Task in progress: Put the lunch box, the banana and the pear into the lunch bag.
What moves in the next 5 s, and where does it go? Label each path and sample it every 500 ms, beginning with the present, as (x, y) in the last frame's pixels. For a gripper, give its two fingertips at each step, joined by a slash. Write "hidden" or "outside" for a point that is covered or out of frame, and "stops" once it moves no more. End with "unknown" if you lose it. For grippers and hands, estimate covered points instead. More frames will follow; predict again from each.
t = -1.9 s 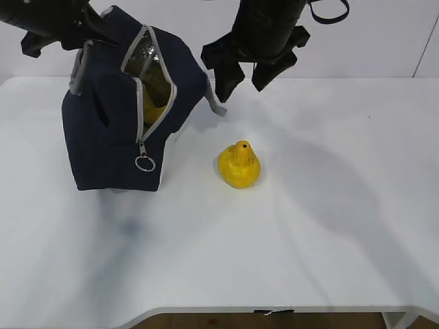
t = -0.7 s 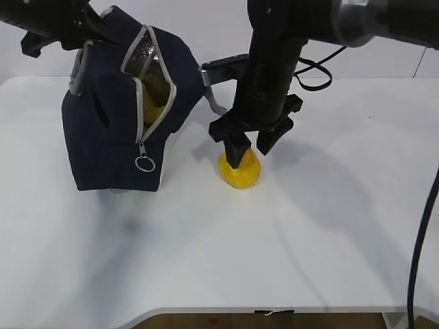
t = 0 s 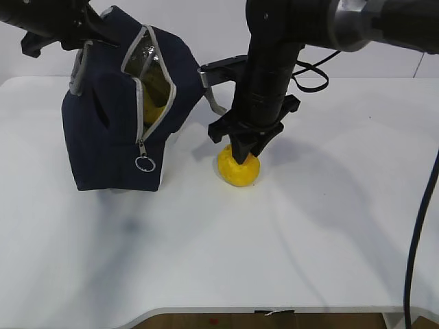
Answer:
yellow pear: (239, 164) (239, 162) (246, 139) (253, 117) (251, 67) (206, 31) (165, 42) (148, 65) hidden hidden hidden
robot's right gripper: (240, 157)/(253, 151) (241, 156)/(254, 150) (242, 145)/(255, 138) (253, 115)/(265, 108) (264, 67)/(278, 58) (211, 17)/(227, 14) (175, 28)/(190, 27) (161, 65)/(175, 63) (167, 57)/(197, 49) (199, 49)/(231, 49) (199, 50)/(226, 59)

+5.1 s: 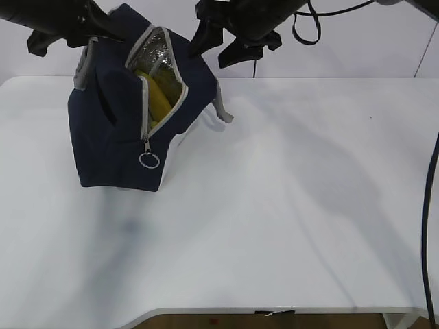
navy lunch bag: (135, 103) (140, 103) (175, 100) (252, 90) (273, 109) (275, 120) (274, 114) (271, 114) (266, 110) (265, 113) (263, 118)
yellow banana: (156, 99) (159, 98) (188, 90) (261, 78) (291, 103) (293, 119) (292, 109) (291, 110) hidden hidden hidden
robot's left gripper: (128, 36)/(128, 36) (128, 36)/(128, 36) (162, 34)/(162, 34) (225, 33)/(225, 33) (251, 34)/(251, 34) (250, 41)/(250, 41) (248, 40)/(248, 40) (246, 40)/(246, 40) (242, 39)/(242, 39) (241, 41)/(242, 40) (230, 50)/(251, 31)
robot's right gripper: (197, 53)/(223, 62) (195, 70)/(201, 72) (211, 44)/(212, 44) (289, 33)/(290, 33) (310, 46)/(310, 46) (311, 65)/(312, 65) (308, 58)/(308, 58) (300, 63)/(301, 63) (295, 59)/(296, 59) (295, 61)/(297, 62) (284, 68)/(310, 70)

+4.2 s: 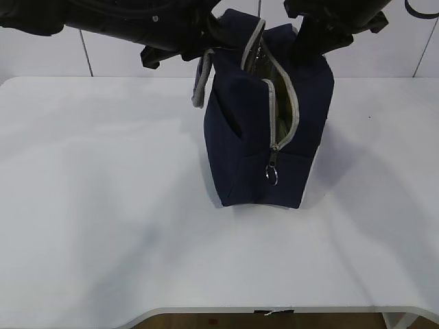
navy lunch bag: (265, 110) (264, 116) (262, 121) (261, 126) stops
robot's left gripper: (242, 40)/(242, 40) (237, 44)/(246, 37) (219, 53)/(241, 34) (198, 46)/(223, 29) (168, 45)/(194, 34) (159, 53)/(184, 43) (147, 88)/(172, 83) (131, 82)/(155, 81) (131, 69)/(155, 68) (131, 64)/(156, 64) (131, 64)/(155, 64)
robot's right gripper: (295, 59)/(296, 59) (290, 65)/(303, 66) (287, 47)/(314, 48) (305, 8)/(335, 10) (363, 58)/(396, 58) (415, 167)/outside (351, 247)/(372, 220) (328, 195)/(352, 174) (296, 225)/(315, 201) (275, 231)/(290, 212) (268, 228)/(282, 210)

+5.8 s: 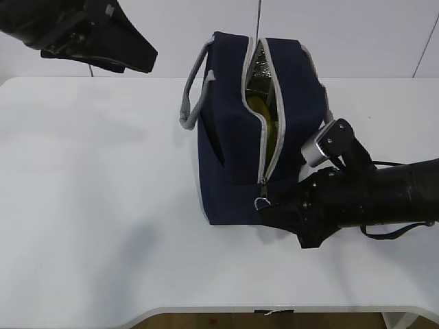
navy lunch bag: (258, 129) (257, 130) (257, 130) (256, 130) (256, 130) (256, 130) (257, 129) (257, 128) (258, 133) (256, 138) (256, 137)
robot's right gripper: (259, 217)/(269, 204) (260, 218)/(269, 205) (259, 230)/(268, 216) (256, 222)/(266, 209) (255, 212)/(263, 202) (259, 208)/(259, 207) (269, 206)/(270, 205) (278, 189)/(278, 189) (294, 203)/(294, 203) (290, 225)/(290, 225) (280, 209)/(280, 208)

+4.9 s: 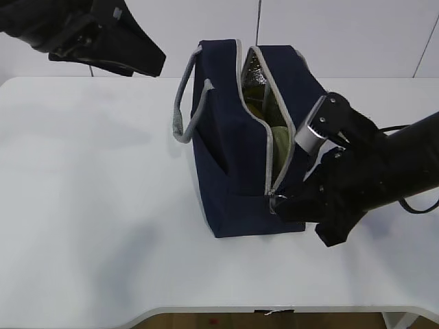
navy lunch bag: (256, 138) (254, 135) (251, 134) (245, 127) (238, 119) stops
robot's left gripper: (132, 64)/(156, 64) (132, 64)/(156, 64) (133, 64)/(157, 63) (133, 64)/(157, 63) (133, 64)/(157, 63) (151, 90)/(174, 89) (170, 96)/(192, 95) (176, 93)/(197, 92) (172, 94)/(197, 94) (160, 76)/(189, 77) (162, 92)/(190, 94)
robot's right gripper: (279, 214)/(279, 213) (279, 179)/(279, 179) (268, 115)/(268, 114) (251, 74)/(251, 73) (233, 55)/(234, 55) (230, 68)/(230, 68) (229, 66)/(229, 66) (227, 64)/(227, 63) stops

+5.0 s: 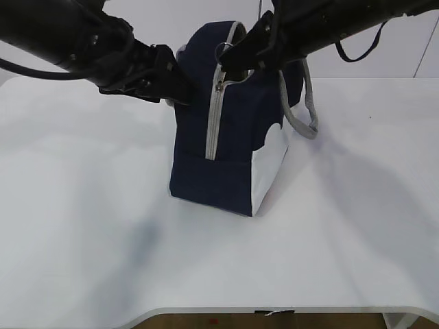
navy lunch bag: (235, 118) (235, 118) (236, 117) (236, 117) (234, 118) (225, 123) (215, 129) (211, 133) (205, 135) (198, 135) (193, 135)
robot's left gripper: (162, 92)/(190, 94) (176, 101)/(200, 101) (184, 97)/(193, 97) (191, 102)/(191, 102) (191, 108)/(191, 108) (184, 129)/(184, 129) (171, 139)/(171, 139) (164, 146)/(164, 146) (148, 144)/(148, 144) (120, 122)/(120, 122) (102, 101)/(132, 109)
robot's right gripper: (227, 63)/(227, 63) (227, 62)/(227, 62) (227, 61)/(227, 61) (224, 56)/(224, 56) (225, 24)/(225, 24) (228, 20)/(228, 20) (222, 12)/(222, 11) (224, 25)/(224, 25) (242, 17)/(242, 17) (244, 17)/(244, 17) (240, 33)/(240, 33)

